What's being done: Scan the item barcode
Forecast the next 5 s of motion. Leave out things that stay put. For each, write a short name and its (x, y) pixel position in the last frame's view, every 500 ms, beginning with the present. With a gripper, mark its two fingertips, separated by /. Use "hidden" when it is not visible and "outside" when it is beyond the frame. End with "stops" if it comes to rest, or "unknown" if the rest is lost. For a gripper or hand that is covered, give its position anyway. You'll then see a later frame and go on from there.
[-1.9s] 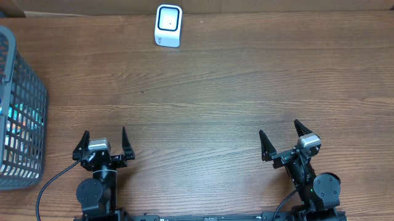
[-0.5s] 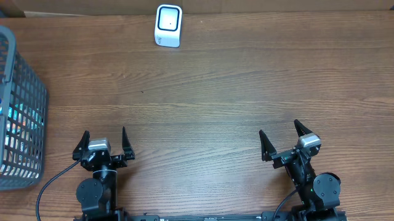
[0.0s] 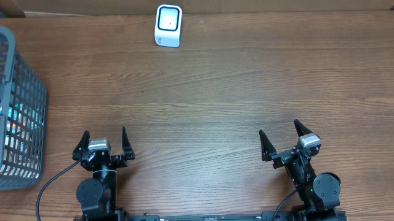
robot's left gripper: (88, 132)/(123, 128) (88, 132)/(122, 128) (74, 118)/(112, 113) (51, 65)/(95, 58) (24, 44)/(63, 28) outside outside/(10, 89) (10, 116)/(18, 103) (16, 119)/(20, 112) outside outside

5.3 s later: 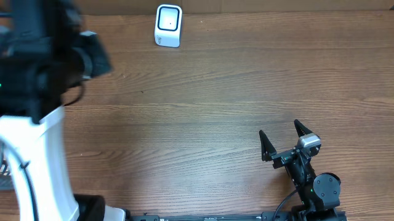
robot's left gripper: (100, 57)/(101, 56) (181, 107)/(182, 107) (183, 117)/(184, 117) (179, 113)/(191, 114) (162, 82)/(184, 82) (38, 49)/(68, 31) outside outside (12, 126)/(26, 106) (28, 120)/(30, 118) outside

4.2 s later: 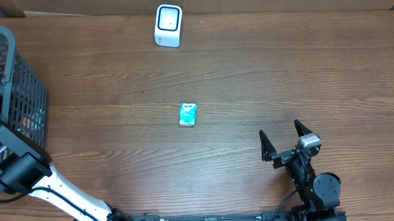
small orange tissue pack: (22, 119) hidden hidden (163, 72) (166, 94) (170, 116) (171, 122) stops
robot's left gripper: (20, 124)/(31, 110) (12, 112)/(14, 109) outside/(3, 33) (145, 58)/(149, 57) (168, 95)/(171, 95) (156, 114)/(179, 111) (129, 72)/(155, 65) outside/(6, 62) outside outside outside/(8, 115)

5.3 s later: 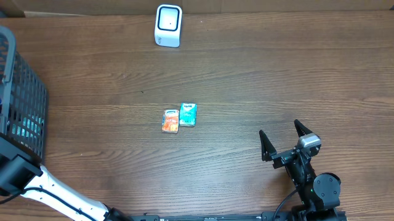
crinkled teal wipes packet: (25, 125) (25, 116) (25, 107) (25, 106) (24, 109) (23, 112) hidden (98, 60) (151, 102) (156, 113) (156, 113)
robot's left gripper: (9, 144)/(21, 121) (15, 129)/(15, 129) (7, 112)/(7, 111) (9, 106)/(18, 93) (20, 115)/(35, 98) (19, 108)/(25, 102) outside (92, 69)/(102, 65) (153, 117)/(162, 116) (148, 120)/(165, 117) (113, 65)/(148, 58)

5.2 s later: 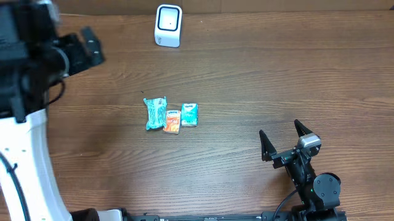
beige and brown snack pouch: hidden hidden (15, 158) (15, 158) (15, 158) (15, 158) (7, 145) hidden hidden (103, 92) (119, 111)
robot's left gripper: (62, 59)/(100, 43) outside outside outside/(8, 132) outside/(16, 139) (8, 155)/(8, 154) (9, 151)/(9, 151) outside outside (105, 96)/(105, 96) (122, 113)/(122, 113)

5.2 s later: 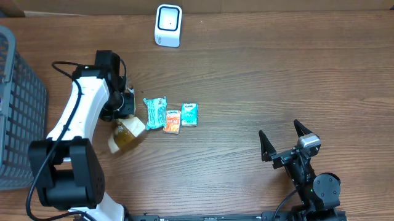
robot's left gripper: (120, 116)/(127, 116) (108, 89)/(126, 87) outside/(32, 21) outside outside outside outside outside outside outside (18, 53)/(43, 37)

